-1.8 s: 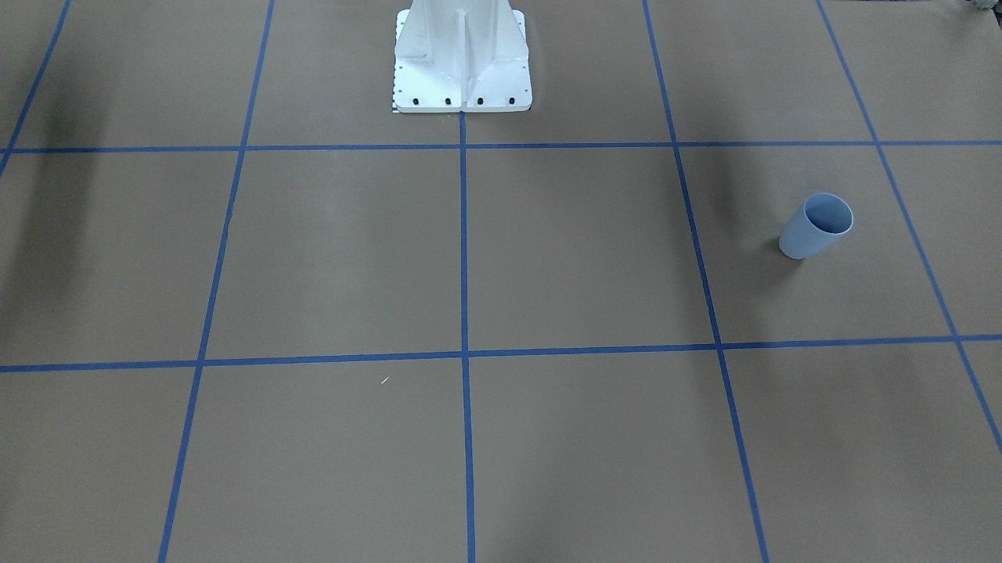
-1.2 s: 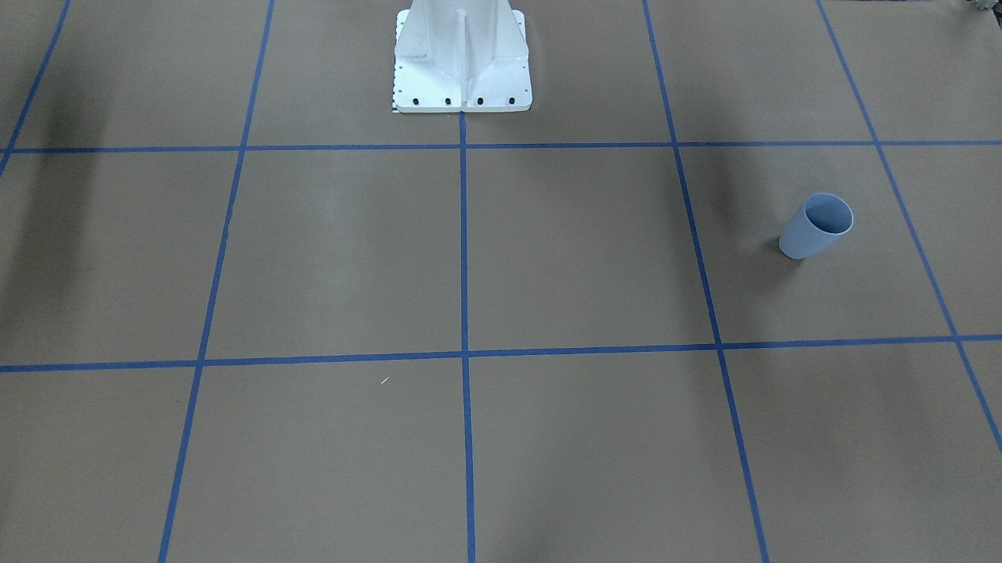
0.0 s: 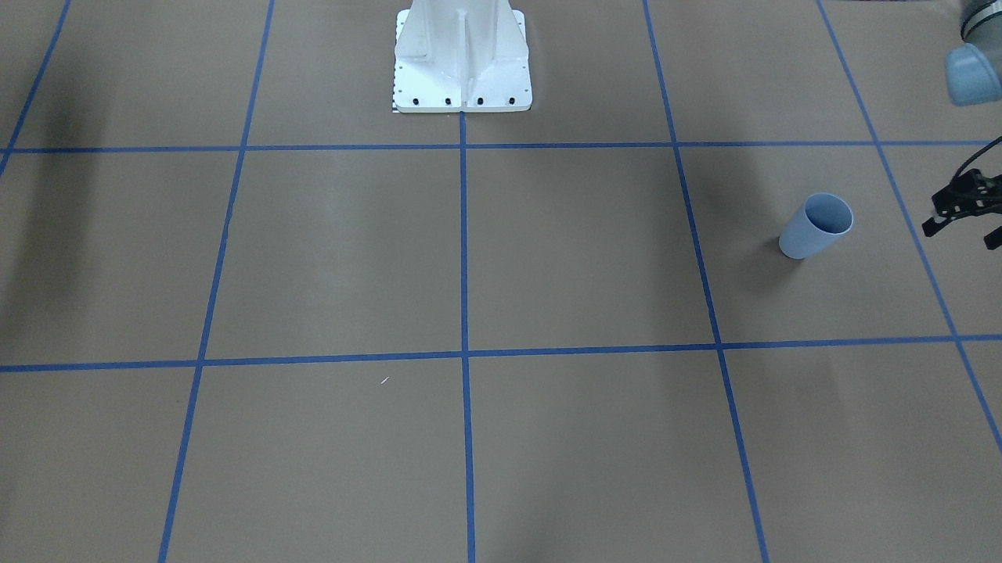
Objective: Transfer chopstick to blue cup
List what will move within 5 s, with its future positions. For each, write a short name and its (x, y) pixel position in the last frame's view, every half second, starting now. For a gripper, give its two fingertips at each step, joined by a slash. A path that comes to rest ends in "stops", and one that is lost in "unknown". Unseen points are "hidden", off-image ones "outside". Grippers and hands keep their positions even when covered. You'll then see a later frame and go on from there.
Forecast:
blue cup: (816, 225) (816, 225) (814, 225) (812, 224) (784, 222) (672, 230) (515, 247) (484, 248) (476, 246) (468, 244) (465, 244)
robot's left gripper: (988, 246)/(931, 234) (914, 235)/(862, 224) (875, 228)/(827, 216) (847, 229)/(828, 224) (821, 220)/(819, 219) (725, 240)/(722, 240) (540, 245)/(538, 245) (488, 245)/(485, 245) (488, 242)/(478, 242) (596, 257)/(536, 251) (870, 298)/(804, 280)

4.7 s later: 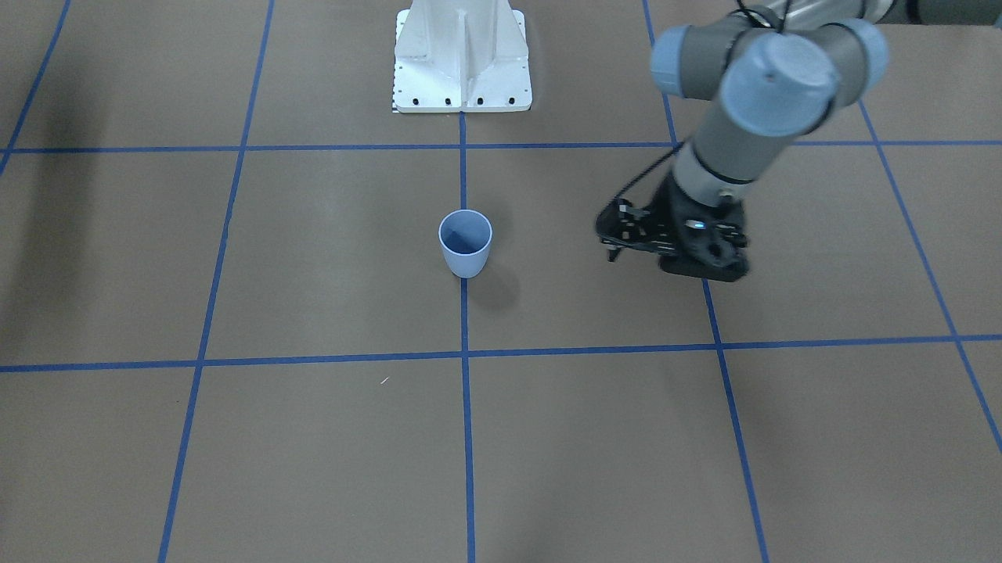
robot's left gripper: (678, 271)/(615, 261) (957, 304)/(889, 283) outside outside stops

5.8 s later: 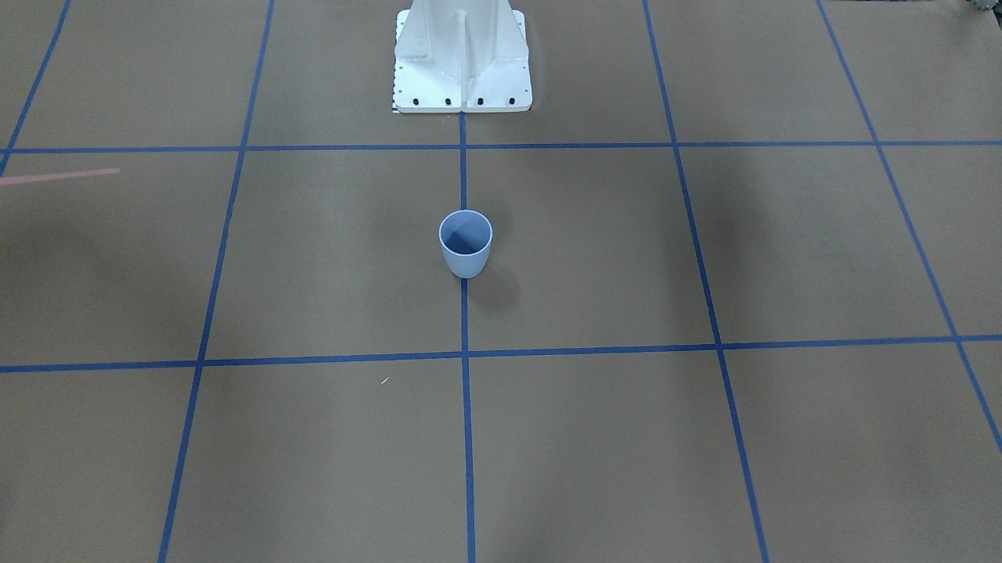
pink chopstick: (52, 177) (218, 201) (373, 224) (403, 231) (433, 238) (445, 242) stops
robot's right gripper: outside (237, 227)/(231, 226) (368, 233)/(362, 230) (406, 235)/(400, 232) (420, 235)/(415, 232) (438, 232)/(410, 222) (390, 251)/(315, 233) (124, 302)/(28, 298) outside outside outside

